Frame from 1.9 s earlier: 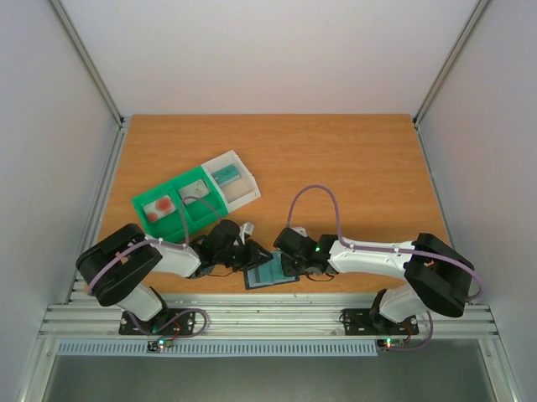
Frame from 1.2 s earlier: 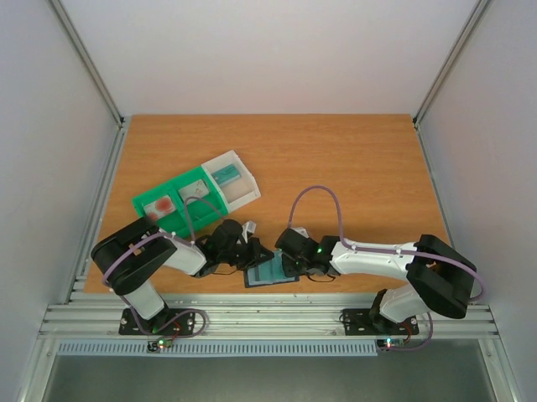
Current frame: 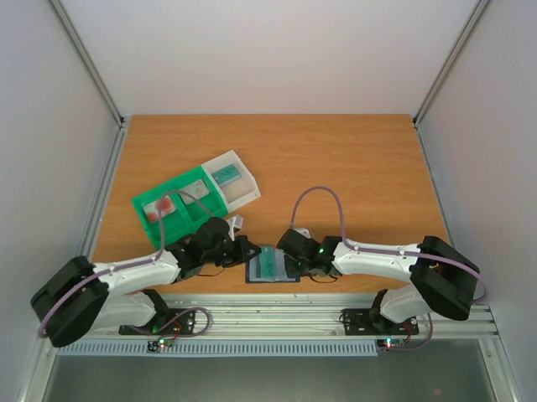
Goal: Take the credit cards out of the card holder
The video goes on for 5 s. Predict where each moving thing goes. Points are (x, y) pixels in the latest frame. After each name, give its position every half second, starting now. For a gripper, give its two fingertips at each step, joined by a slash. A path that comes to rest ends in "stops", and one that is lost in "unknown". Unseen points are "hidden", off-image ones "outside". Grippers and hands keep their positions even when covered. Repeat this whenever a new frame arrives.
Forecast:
teal credit card: (268, 262) (256, 246) (257, 238) (264, 252) (273, 276) (271, 269) (262, 250) (230, 202) (221, 179) (223, 175) (224, 174)
robot's left gripper: (259, 250)/(259, 250) (244, 238)/(244, 238) (240, 228)/(240, 228) (240, 235)/(246, 234) (250, 261)/(255, 267) (254, 271)/(254, 271) (248, 254)/(248, 254) (216, 208)/(216, 208) (216, 183)/(216, 183) (215, 173)/(215, 173) (216, 173)/(216, 173)
robot's right gripper: (292, 266)/(295, 264) (276, 255)/(287, 248) (256, 253)/(267, 245) (268, 256)/(268, 256) (281, 287)/(281, 287) (278, 286)/(278, 286) (281, 283)/(290, 253) (289, 268)/(306, 240) (287, 267)/(304, 241) stops

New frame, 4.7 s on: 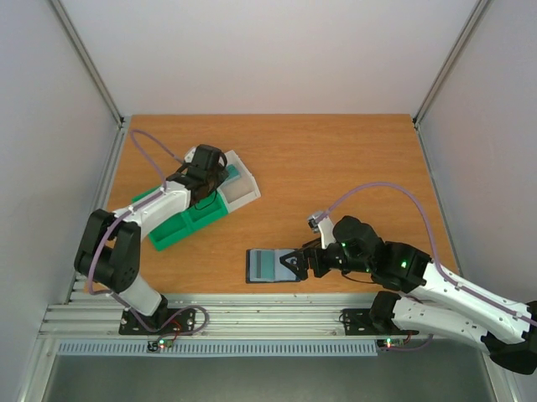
robot's left gripper: (215, 173)/(215, 173) (217, 173)/(217, 173) (219, 171)/(219, 171) (218, 170)/(221, 167) (212, 171)/(223, 163) (204, 175)/(226, 163) (214, 216)/(233, 210) (226, 242)/(241, 237) (236, 254)/(248, 249) (243, 252)/(253, 247) (247, 252)/(256, 247)
robot's right gripper: (283, 267)/(300, 242) (284, 267)/(302, 243) (284, 267)/(302, 243) (285, 267)/(303, 243) (286, 268)/(305, 244) (287, 265)/(309, 245) (275, 266)/(293, 253) (269, 264)/(276, 260) (269, 264)/(273, 261) (275, 266)/(275, 266) (274, 267)/(275, 266)

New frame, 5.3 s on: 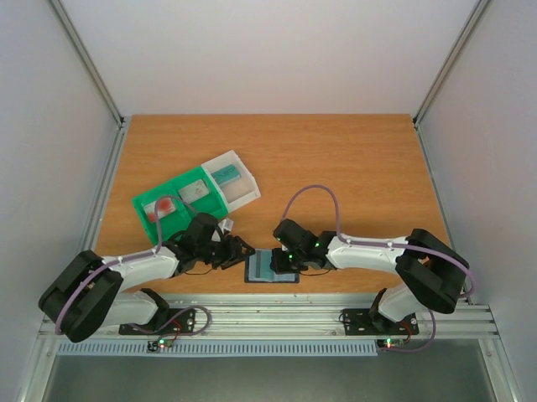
dark card holder: (272, 265) (270, 265) (268, 265) (267, 265) (264, 264) stops
robot's left gripper: (244, 257)/(253, 252) (246, 255)/(254, 250) (250, 254)/(257, 250) (255, 256)/(258, 254) (254, 255)/(254, 255) (248, 254)/(248, 254) (258, 256)/(262, 255) (263, 258)/(268, 255) (260, 257)/(267, 254) (256, 257)/(263, 255) (256, 259)/(263, 256)
robot's right gripper: (271, 267)/(273, 266) (272, 267)/(272, 267) (271, 267)/(271, 267) (271, 267)/(271, 267) (272, 268)/(276, 266) (284, 265)/(291, 261) (287, 267)/(294, 264) (290, 261)/(297, 258) (289, 262)/(295, 259) (278, 263)/(283, 261) (277, 265)/(281, 264)

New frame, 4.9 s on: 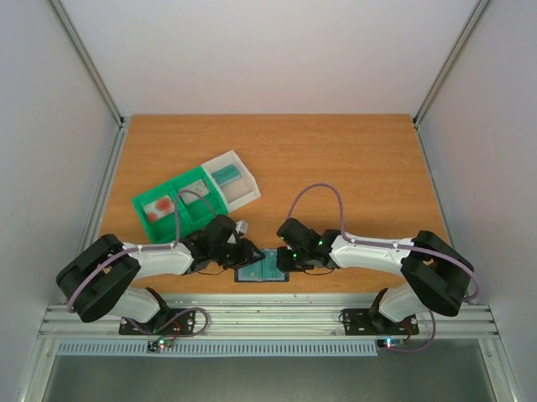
teal credit card: (273, 265) (273, 265) (273, 265) (270, 263) (261, 258) (259, 252) (258, 242) (260, 242) (264, 258) (263, 272) (261, 277)
robot's left gripper: (256, 259)/(263, 256) (260, 258)/(266, 256) (263, 257)/(263, 257) (262, 255)/(262, 255) (253, 250)/(253, 250) (249, 244)/(249, 244) (247, 236)/(247, 236) (248, 236)/(248, 236) (246, 244)/(251, 243) (242, 260)/(246, 264) (245, 268)/(245, 268)
robot's right gripper: (277, 265)/(281, 263) (278, 266)/(282, 264) (278, 265)/(281, 264) (280, 264)/(283, 263) (280, 265)/(284, 263) (270, 256)/(280, 251) (263, 252)/(276, 246) (265, 248)/(266, 248) (271, 263)/(271, 263) (271, 277)/(271, 277) (270, 281)/(270, 281)

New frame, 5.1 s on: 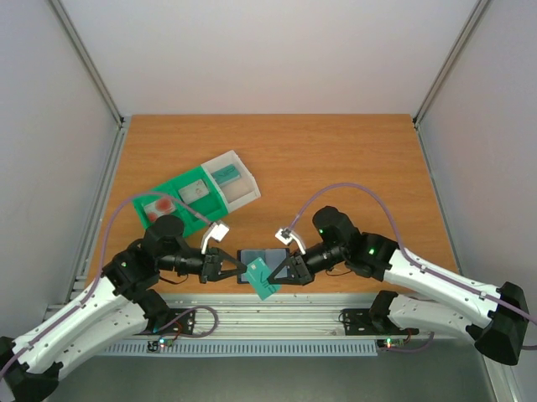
teal credit card: (261, 278) (244, 252) (228, 226) (218, 201) (213, 179) (217, 174) (222, 174) (224, 174) hidden hidden hidden
robot's left gripper: (245, 269)/(245, 269) (241, 256)/(241, 256) (218, 230)/(218, 230) (207, 195)/(207, 195) (204, 179)/(204, 179) (211, 168)/(211, 168) (217, 166)/(217, 166) (220, 164)/(220, 164) (222, 166)/(222, 166) (222, 168)/(224, 166) (218, 167)/(225, 162)
robot's right gripper: (270, 282)/(270, 281) (271, 280)/(278, 258) (273, 271)/(286, 249) (274, 266)/(289, 245) (271, 264)/(286, 242) (272, 261)/(288, 239) (274, 259)/(292, 236) (278, 252)/(300, 231) (281, 249)/(304, 228) stops

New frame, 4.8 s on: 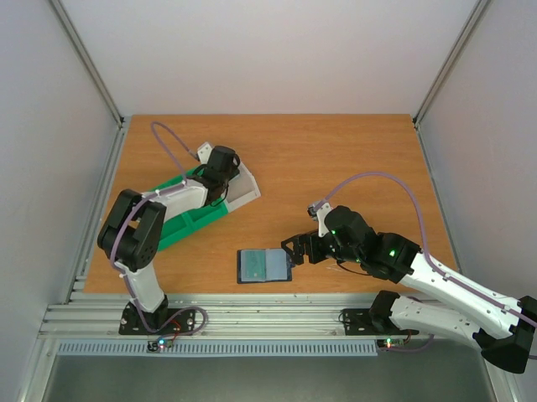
robot's left gripper: (220, 167)/(224, 164) (209, 161)/(225, 151) (213, 198)/(233, 194) (228, 241)/(239, 238) (235, 254)/(245, 250) (237, 256)/(246, 252) (239, 256)/(247, 252) (237, 257)/(247, 253) (236, 259)/(246, 254) (239, 258)/(247, 252) (242, 257)/(250, 251)
robot's right gripper: (284, 251)/(306, 229) (281, 253)/(304, 233) (277, 255)/(298, 241) (272, 256)/(278, 252) (265, 263)/(270, 261) (263, 266)/(266, 265) stops

